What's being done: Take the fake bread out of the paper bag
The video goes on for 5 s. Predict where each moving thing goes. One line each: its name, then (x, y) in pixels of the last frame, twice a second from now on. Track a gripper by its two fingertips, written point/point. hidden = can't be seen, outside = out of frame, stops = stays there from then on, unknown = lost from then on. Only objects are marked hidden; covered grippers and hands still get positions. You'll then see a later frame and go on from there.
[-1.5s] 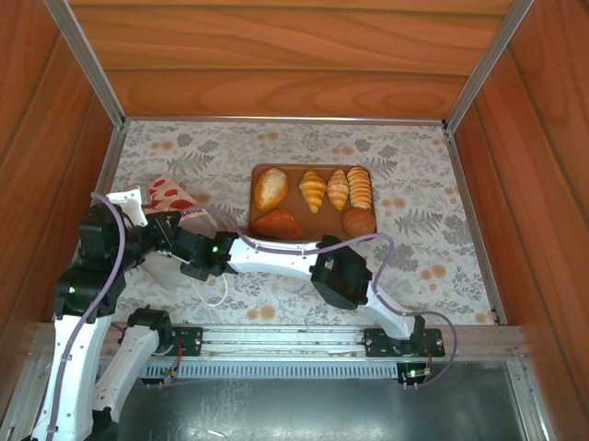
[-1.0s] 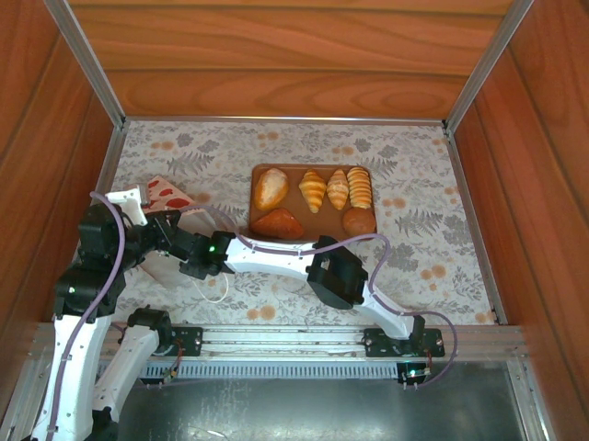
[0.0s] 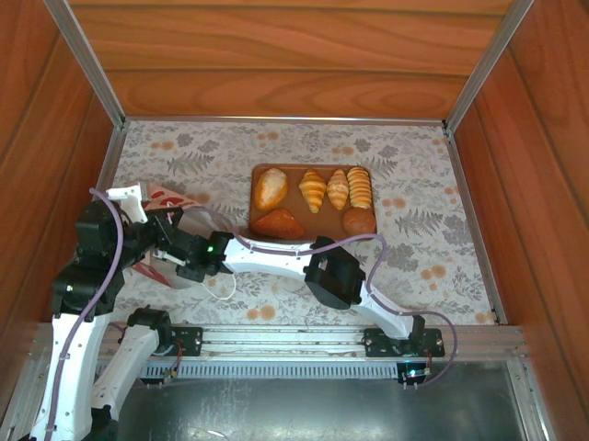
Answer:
pale toasted bread roll: hidden hidden hidden hidden hidden (179, 247) (179, 252) (181, 250) (182, 247) (192, 243) (228, 237)
metal tongs with white tips: hidden hidden (188, 254) (195, 257) (205, 261) (214, 259) (218, 254) (215, 259) (215, 261) (232, 261) (271, 261)
robot's left gripper: (182, 209)/(182, 209) (182, 209)/(182, 209) (173, 212)/(173, 212) (170, 212)/(170, 212) (174, 212)/(174, 212) (183, 210)/(183, 210) (187, 209)/(187, 209) (187, 209)/(187, 209) (187, 209)/(187, 209) (185, 208)/(185, 208) (183, 207)/(183, 207)
robot's right gripper: (186, 266)/(191, 253) (180, 268)/(185, 256) (193, 267)/(199, 258) (202, 271)/(208, 265) (210, 272)/(218, 268) (221, 270)/(232, 267) (224, 264)/(235, 257) (224, 272)/(234, 257) (228, 272)/(234, 261) (233, 274)/(240, 267) (271, 277)/(278, 271)

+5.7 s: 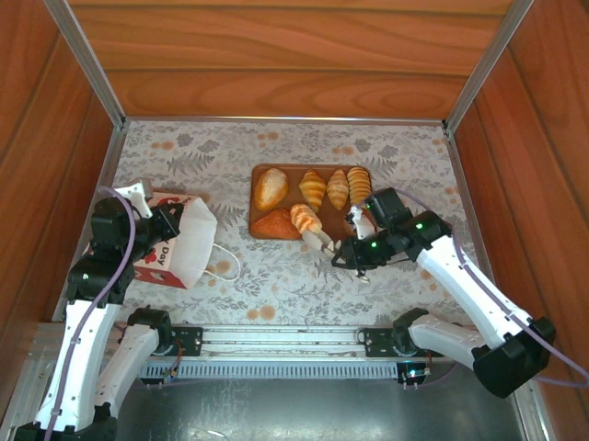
pale toasted bread roll: (306, 220) (312, 222) (318, 224) (318, 225) (318, 225) (319, 226) stops
metal tongs with white tips: (336, 254) (340, 251) (343, 248) (342, 238) (339, 229) (340, 227) (342, 226) (345, 225) (344, 225) stops
robot's right gripper: (333, 264)/(341, 264) (337, 261)/(345, 264) (341, 257)/(353, 262) (347, 247)/(360, 249) (336, 241)/(352, 235) (335, 242)/(348, 237) (346, 236)/(355, 228) (351, 234)/(356, 224) (345, 233)/(357, 218) (337, 236)/(351, 225) (339, 238)/(349, 229)

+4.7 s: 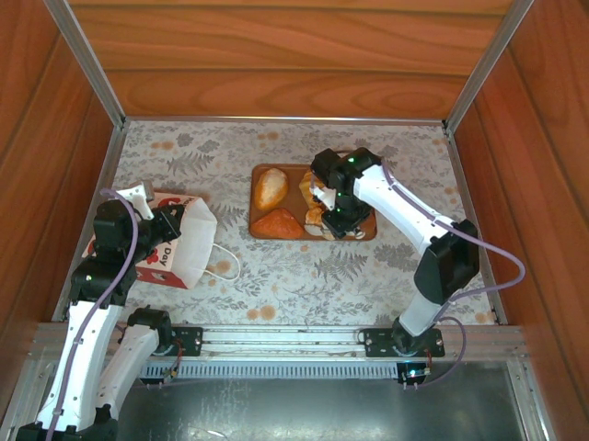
metal tongs with white tips: (336, 227) (343, 227) (350, 228) (348, 225) (347, 224) (350, 227) (350, 228) (349, 227) (353, 216) (375, 201) (414, 197)
robot's left gripper: (183, 206)/(183, 206) (182, 206)/(182, 206) (183, 206)/(183, 206) (183, 206)/(183, 206) (182, 206)/(182, 206) (182, 206)/(182, 206) (182, 206)/(182, 206) (183, 206)/(183, 206) (183, 206)/(183, 206) (182, 201)/(182, 201) (181, 192)/(181, 192)
robot's right gripper: (337, 237)/(351, 227) (340, 237)/(349, 230) (354, 234)/(359, 224) (360, 233)/(361, 224) (359, 235)/(361, 224) (357, 239)/(361, 224) (357, 238)/(359, 228) (356, 236)/(358, 224) (359, 237)/(362, 223) (388, 198)/(406, 192) (403, 203)/(417, 210)

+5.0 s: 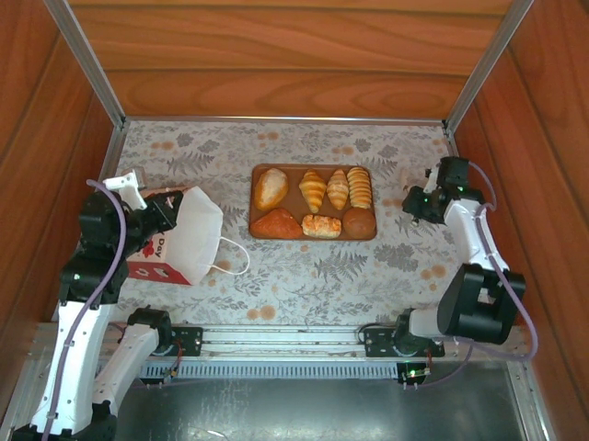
red and white paper bag: (162, 236) (164, 236) (164, 235) (164, 235) (164, 234) (165, 234) (166, 230) (173, 207) (180, 184) (193, 161) (205, 151)
metal tongs with white tips: (414, 197) (407, 198) (406, 206) stops
robot's left gripper: (181, 193)/(181, 193) (181, 191)/(181, 191) (182, 191)/(182, 191) (182, 191)/(182, 191) (180, 187)/(180, 187) (179, 187)/(179, 187) (179, 187)/(179, 187) (178, 181)/(178, 181) (163, 137)/(163, 137) (165, 106)/(165, 106) (162, 100)/(182, 92)
robot's right gripper: (404, 203)/(417, 209) (396, 206)/(412, 213) (395, 213)/(415, 220) (396, 214)/(417, 222) (376, 184)/(390, 194) (271, 232)/(285, 237) (237, 254)/(248, 256) (234, 230)/(234, 230) (224, 170)/(224, 170) (241, 147)/(241, 147) (239, 140)/(255, 141)

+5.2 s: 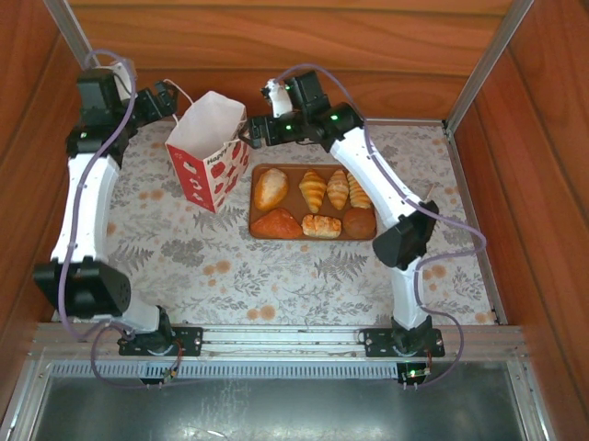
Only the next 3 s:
robot's left gripper: (144, 100)/(175, 89) (107, 120)/(147, 109) (128, 224)/(159, 207) (134, 221)/(166, 210) (144, 201)/(176, 195) stops
robot's right gripper: (241, 135)/(269, 131) (305, 127)/(344, 113) (393, 202)/(429, 205) (380, 202)/(412, 204) (376, 196)/(406, 197) (378, 192)/(409, 194) (379, 192)/(410, 195)

